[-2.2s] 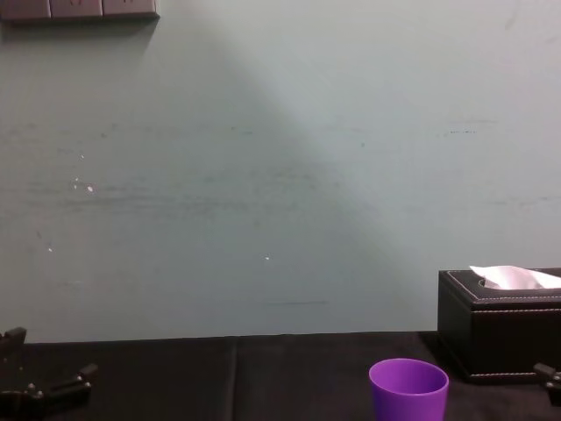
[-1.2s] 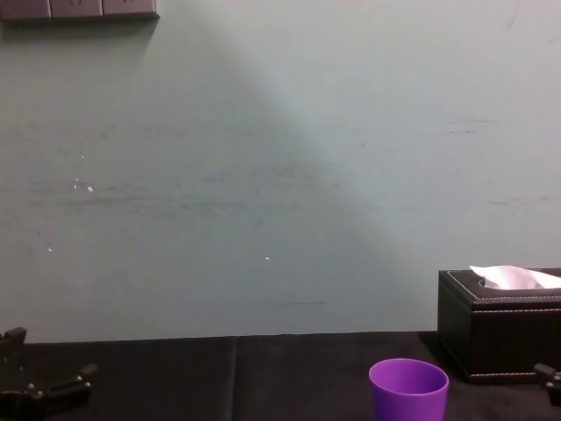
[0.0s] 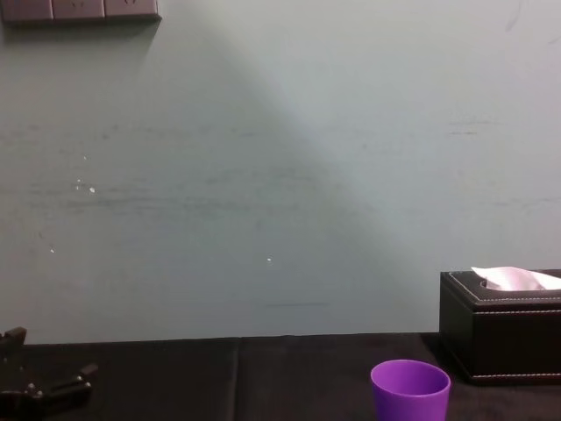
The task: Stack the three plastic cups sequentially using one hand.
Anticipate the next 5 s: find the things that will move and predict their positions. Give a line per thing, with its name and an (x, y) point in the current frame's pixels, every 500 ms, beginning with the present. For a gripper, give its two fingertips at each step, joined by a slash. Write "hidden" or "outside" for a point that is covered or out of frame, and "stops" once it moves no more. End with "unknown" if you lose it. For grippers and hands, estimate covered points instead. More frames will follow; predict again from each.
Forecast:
lime green plastic cup: hidden hidden hidden hidden hidden hidden hidden hidden hidden (552, 403) (505, 356)

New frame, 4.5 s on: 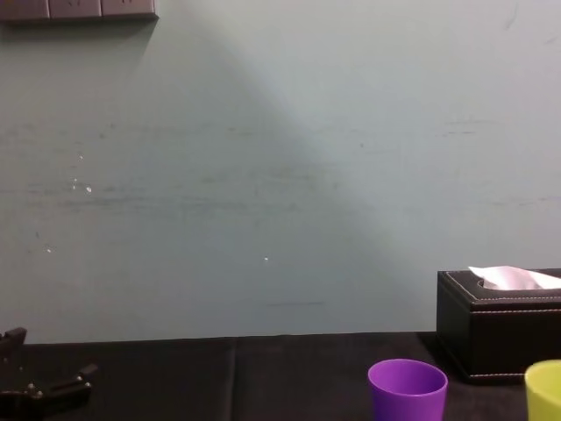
lime green plastic cup: (552, 403) (505, 356) (458, 309) (424, 308) (411, 324) (406, 344) (407, 380) (409, 398) stops
right gripper: outside outside (415, 293)/(444, 273) (392, 301)/(421, 282) (380, 317)/(409, 297) (376, 339)/(405, 318) (374, 350)/(408, 325) (373, 349)/(413, 323) (404, 353)/(441, 325) (464, 370)/(488, 346) (536, 419)/(534, 409)

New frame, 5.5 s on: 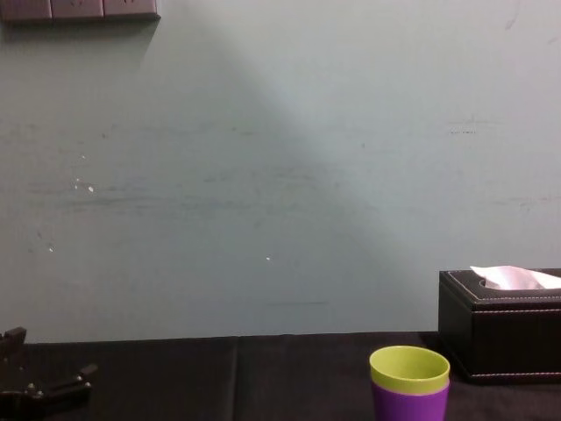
blue plastic cup: hidden hidden hidden hidden hidden hidden (412, 395) (433, 321) (415, 292) (414, 310) (412, 327)
right gripper: outside outside outside outside outside outside (384, 400)/(406, 390) (410, 310)/(430, 288) (392, 279)/(415, 262) (393, 298)/(415, 280) (390, 317)/(413, 297)

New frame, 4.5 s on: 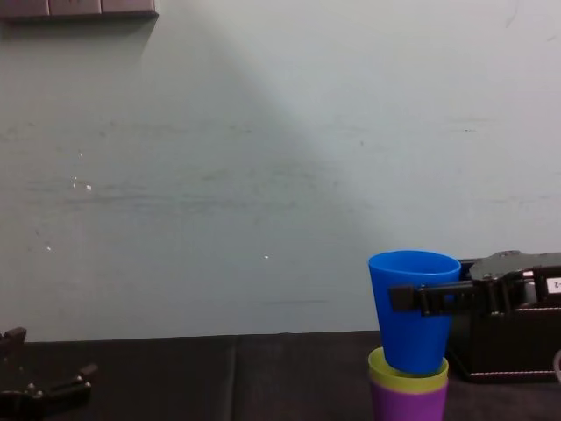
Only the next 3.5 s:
blue plastic cup: (414, 310) (412, 327) (410, 337) (410, 357) (409, 387) stops
right gripper: (393, 298)/(415, 280) (390, 317)/(413, 297) (389, 329)/(413, 307) (388, 328)/(417, 303) (402, 323)/(434, 296) (457, 325)/(490, 299) (531, 352)/(559, 323) (544, 382)/(559, 351)

